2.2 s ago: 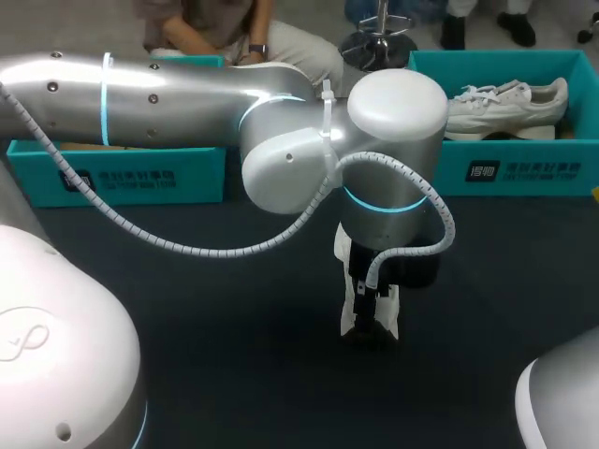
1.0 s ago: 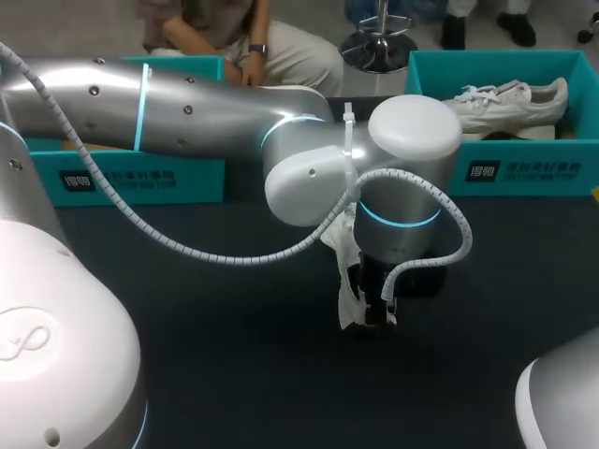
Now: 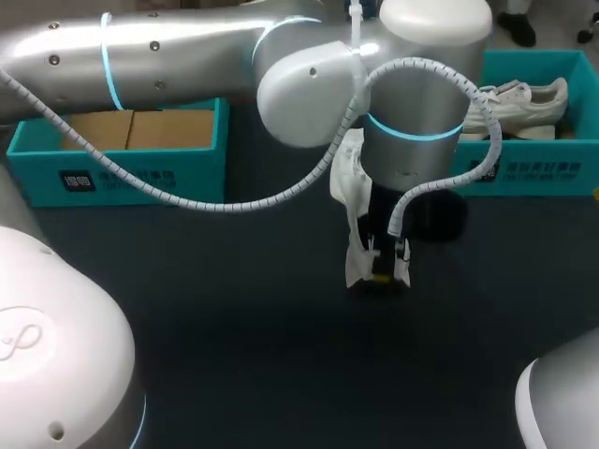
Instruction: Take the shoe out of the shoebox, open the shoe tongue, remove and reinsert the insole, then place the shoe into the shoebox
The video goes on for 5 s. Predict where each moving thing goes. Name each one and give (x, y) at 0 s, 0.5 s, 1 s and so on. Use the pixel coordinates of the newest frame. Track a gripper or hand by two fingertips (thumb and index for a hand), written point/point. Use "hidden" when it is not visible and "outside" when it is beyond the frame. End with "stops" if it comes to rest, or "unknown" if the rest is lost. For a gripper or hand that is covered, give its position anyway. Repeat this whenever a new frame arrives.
white sneaker with black logo: (372, 206) (361, 181) (368, 181) (304, 158) (241, 134) (171, 134) (142, 131) (122, 126) (95, 104) (74, 90) (58, 82)
robot's left gripper: (380, 274)/(380, 280) (368, 249)/(367, 254) (373, 250)/(373, 255) (339, 220)/(339, 225) (253, 168)/(252, 172) (175, 167)/(175, 170) (160, 167)/(160, 170) (151, 162)/(151, 166) (96, 125)/(95, 128) (64, 105)/(63, 108) (57, 98)/(57, 101)

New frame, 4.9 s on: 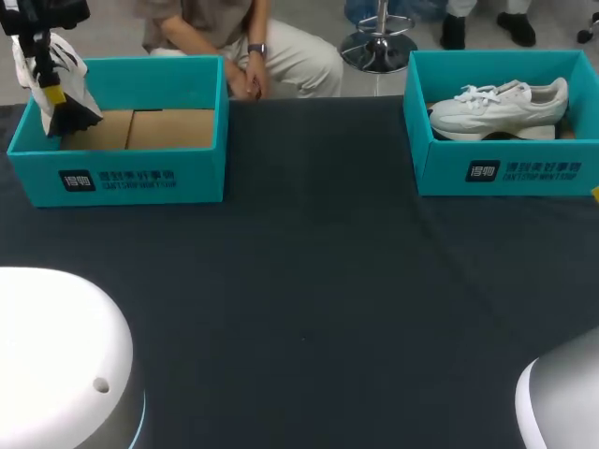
white sneaker with black logo: (58, 82) (56, 80) (59, 80) (77, 74) (86, 84) (93, 93) (95, 96) (97, 98) (95, 101) (93, 100) (95, 92)
robot's left gripper: (58, 99)/(58, 102) (58, 98)/(57, 100) (56, 99)/(55, 102) (43, 98)/(40, 101) (22, 109)/(16, 111) (20, 111)/(14, 112) (20, 109)/(14, 110) (16, 97)/(9, 97) outside (1, 92)/outside (8, 84)/(2, 83)

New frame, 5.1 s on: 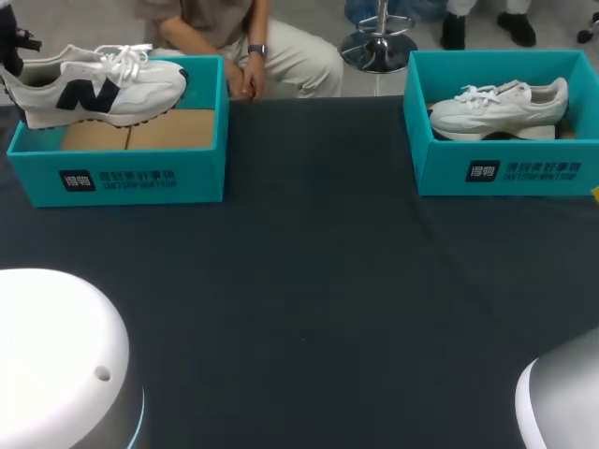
white sneaker with black logo: (95, 90) (102, 93) (109, 111) (115, 126) (120, 141) (124, 152) stops
robot's left gripper: (11, 81)/(4, 80) (20, 83)/(15, 82) (27, 98)/(21, 97) (43, 117)/(38, 116) (49, 140)/(44, 139) (52, 147)/(47, 146) (66, 139)/(36, 131) (68, 117)/(21, 109) stops
robot's right gripper: (597, 200)/outside (597, 200)/outside (597, 200)/outside (597, 200)/outside (597, 200)/outside (597, 200)/outside (597, 200)/outside (597, 200)/outside (597, 200)/outside outside (594, 148)/outside

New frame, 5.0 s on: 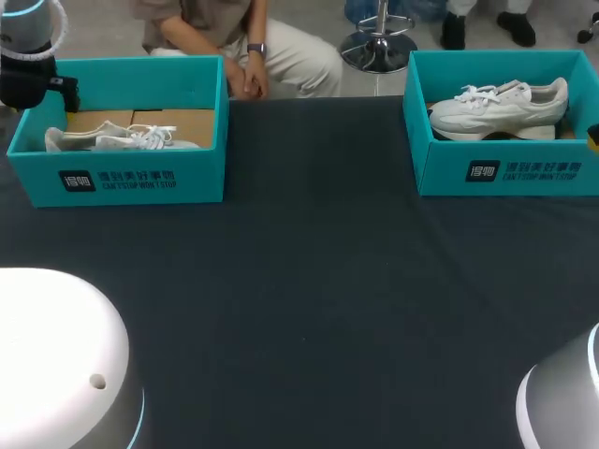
hand on the left: (249, 85)/(251, 98) (249, 85)/(251, 98) (249, 85)/(251, 98) (249, 85)/(251, 98) (249, 85)/(251, 98) (249, 85)/(251, 98) (250, 86)/(253, 98) (253, 85)/(256, 95) (248, 81)/(249, 93) (240, 80)/(238, 94) (239, 80)/(236, 95)
hand on the right: (246, 91)/(259, 99) (247, 92)/(259, 100) (247, 94)/(259, 101) (247, 94)/(259, 101) (247, 94)/(259, 101) (247, 93)/(259, 101) (248, 90)/(261, 101) (248, 83)/(262, 100) (240, 74)/(250, 97) (230, 68)/(235, 93) (229, 67)/(232, 92)
robot's right gripper: (594, 148)/outside (576, 132)/outside (575, 129)/outside (576, 119)/outside (588, 102)/outside (576, 106)/outside (577, 106)/outside (577, 106)/outside (573, 103)/outside (558, 90)/outside (548, 79)/(591, 78)

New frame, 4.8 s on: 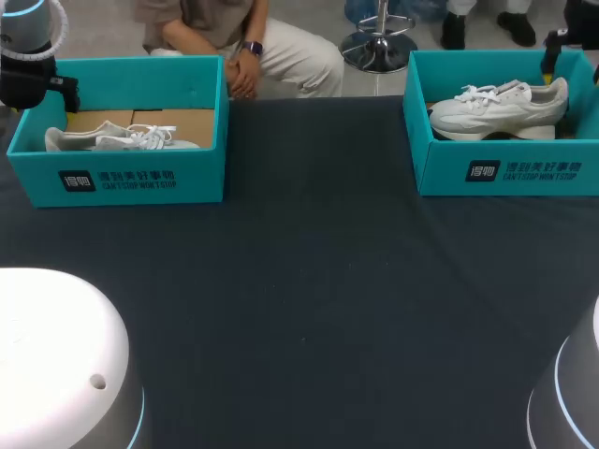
plain white sneaker: (500, 112) (500, 112) (500, 112) (499, 111) (497, 108) (496, 105) (498, 99) (506, 71) (520, 26) (528, 3) (527, 2)
robot's right gripper: (549, 84)/(592, 82) (545, 79)/(587, 77) (540, 87)/(580, 85) (538, 93)/(577, 90) (538, 94)/(576, 92) (554, 96)/(563, 96) (558, 93)/(562, 93) (569, 58)/(573, 58) outside outside outside

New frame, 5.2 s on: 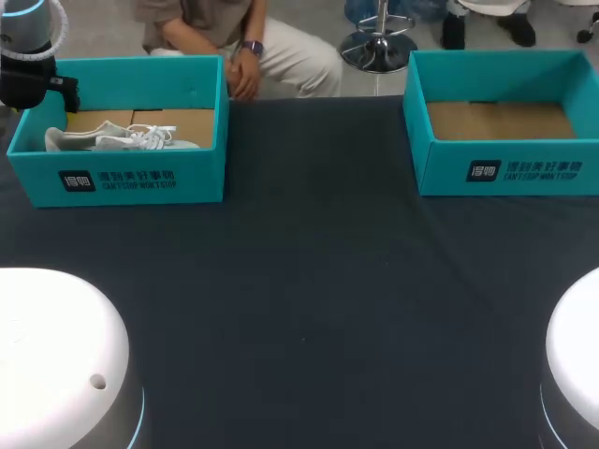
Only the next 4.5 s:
plain white sneaker: (526, 2) (514, 5) (503, 8) (495, 16) (489, 28) (484, 39) (470, 57) (440, 96) (416, 123) (401, 130)
robot's right gripper: outside outside outside outside (575, 5)/(580, 4) (575, 7)/(581, 6) (566, 23)/(571, 21) (535, 60)/(540, 58) (507, 89)/(513, 87) (494, 97)/(499, 95)

